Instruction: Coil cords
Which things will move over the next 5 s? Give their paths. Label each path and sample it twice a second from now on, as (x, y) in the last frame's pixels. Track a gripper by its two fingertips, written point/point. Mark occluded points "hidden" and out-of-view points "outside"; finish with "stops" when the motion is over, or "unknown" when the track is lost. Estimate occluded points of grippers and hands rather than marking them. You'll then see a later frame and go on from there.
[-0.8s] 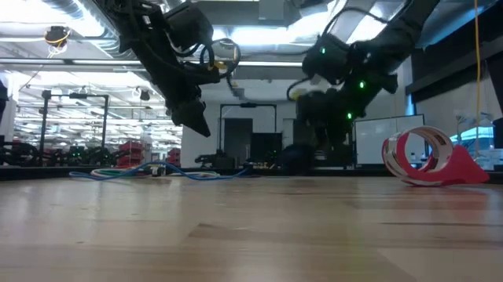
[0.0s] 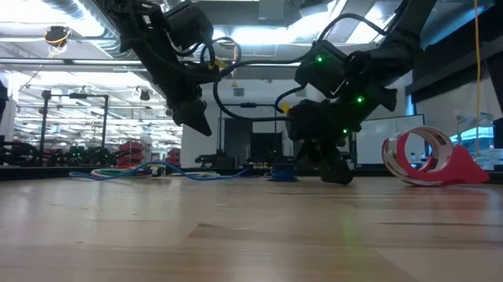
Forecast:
red tape dispenser: (431, 159) (431, 159) (431, 159) (431, 159) (426, 159) (419, 160) (413, 166) (413, 167) (417, 167) stops
robot's left gripper: (208, 126)/(209, 133) (208, 126)/(210, 133) (208, 126)/(210, 132) (213, 124)/(215, 130) (213, 124)/(215, 130) (213, 124)/(215, 130) (212, 124)/(214, 130) (212, 124)/(215, 130) (212, 124)/(215, 130) (221, 96)/(224, 99) (181, 53)/(181, 52)
robot's right gripper: (302, 172)/(300, 164) (288, 138)/(286, 133) (277, 154)/(278, 153) (388, 123)/(380, 122) (426, 131)/(416, 123) (402, 124)/(401, 122) (390, 132)/(390, 132) (391, 161)/(390, 161) (395, 160)/(395, 160) (355, 117)/(355, 117) (330, 90)/(330, 91)

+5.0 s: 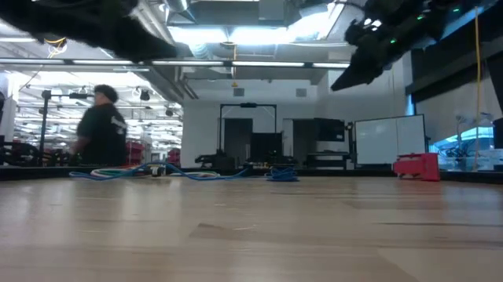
robot's left gripper: (181, 53)/(181, 52) (150, 48)/(149, 46) (149, 63)/(148, 62) (145, 79)/(143, 78) (136, 72)/(134, 71) stops
robot's right gripper: (330, 90)/(330, 91) (359, 83)/(359, 83) (377, 88)/(377, 88) (382, 90)/(381, 90) (386, 83)/(386, 83) stops

